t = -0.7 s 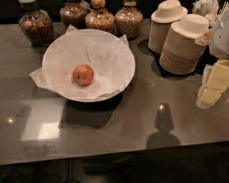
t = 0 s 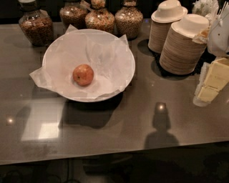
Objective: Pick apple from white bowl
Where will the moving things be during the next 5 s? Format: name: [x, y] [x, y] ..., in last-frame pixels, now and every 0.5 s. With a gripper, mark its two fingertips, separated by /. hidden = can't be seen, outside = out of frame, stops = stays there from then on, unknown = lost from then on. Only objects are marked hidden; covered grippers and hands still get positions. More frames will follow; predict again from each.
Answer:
robot gripper: [199, 104]/[194, 40] [182, 98]/[177, 35] [165, 92]/[160, 31] [145, 85]/[141, 26] [121, 79]/[115, 23] [113, 82]/[110, 27] [104, 83]/[102, 32] [94, 83]/[94, 37] [84, 83]/[86, 43] [83, 84]/[84, 49] [81, 85]/[82, 53]

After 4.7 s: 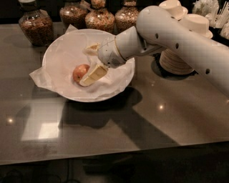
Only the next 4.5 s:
red apple: [83, 75] [83, 75] [83, 75] [82, 75] [82, 74] [82, 74] [82, 72] [86, 63] [93, 56] [98, 49]
robot gripper: [82, 84]/[83, 51] [81, 85]/[81, 54] [79, 86]/[78, 57] [77, 86]/[76, 61] [76, 85]/[74, 64] [75, 84]/[74, 65] [76, 83]/[75, 62] [81, 74]/[78, 53] [87, 69]/[83, 48] [92, 64]/[87, 39]

